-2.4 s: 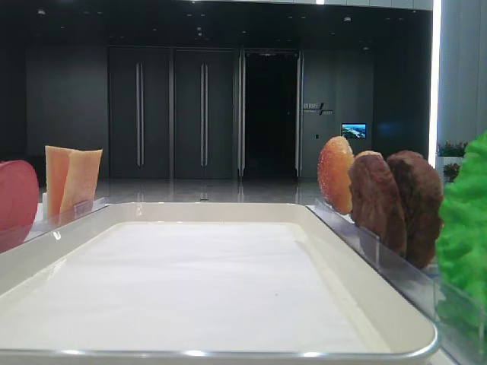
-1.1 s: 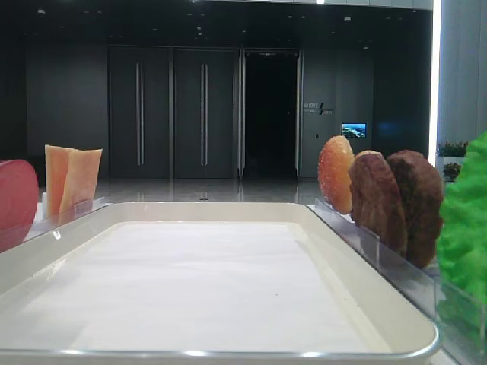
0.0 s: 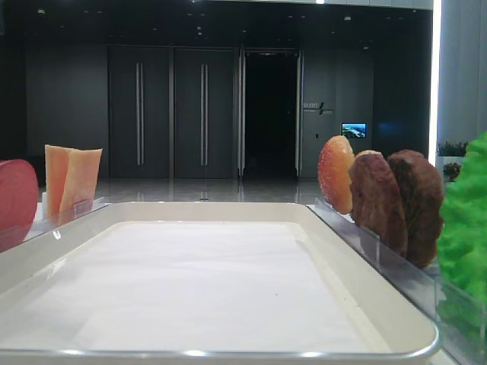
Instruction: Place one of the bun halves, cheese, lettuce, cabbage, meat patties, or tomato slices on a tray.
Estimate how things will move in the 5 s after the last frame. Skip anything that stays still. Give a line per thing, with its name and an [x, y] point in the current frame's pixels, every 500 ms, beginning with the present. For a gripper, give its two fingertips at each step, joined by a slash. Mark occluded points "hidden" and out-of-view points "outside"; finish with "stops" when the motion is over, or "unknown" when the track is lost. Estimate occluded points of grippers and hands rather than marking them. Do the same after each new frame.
toasted bottom bun half: hidden hidden hidden [0, 123] [48, 85] [120, 104] [179, 170] [201, 218] [202, 243] [199, 249] [183, 258]
robot's left gripper: outside outside outside outside [1, 31]/[23, 14] [126, 61]/[145, 40] [170, 159]/[188, 142] [194, 196]/[211, 180] [197, 225]/[214, 209] [191, 230]/[209, 215] [153, 260]/[191, 232]

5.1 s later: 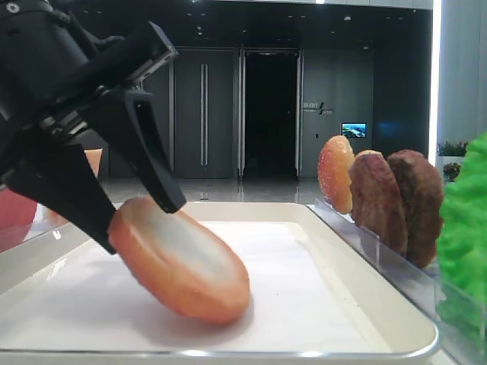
toasted bottom bun half: [179, 261] [162, 300] stops
robot's left gripper: [145, 266]/[194, 230] [98, 287]/[166, 247] [99, 220]/[163, 181] [45, 141]/[106, 108] outside outside stops

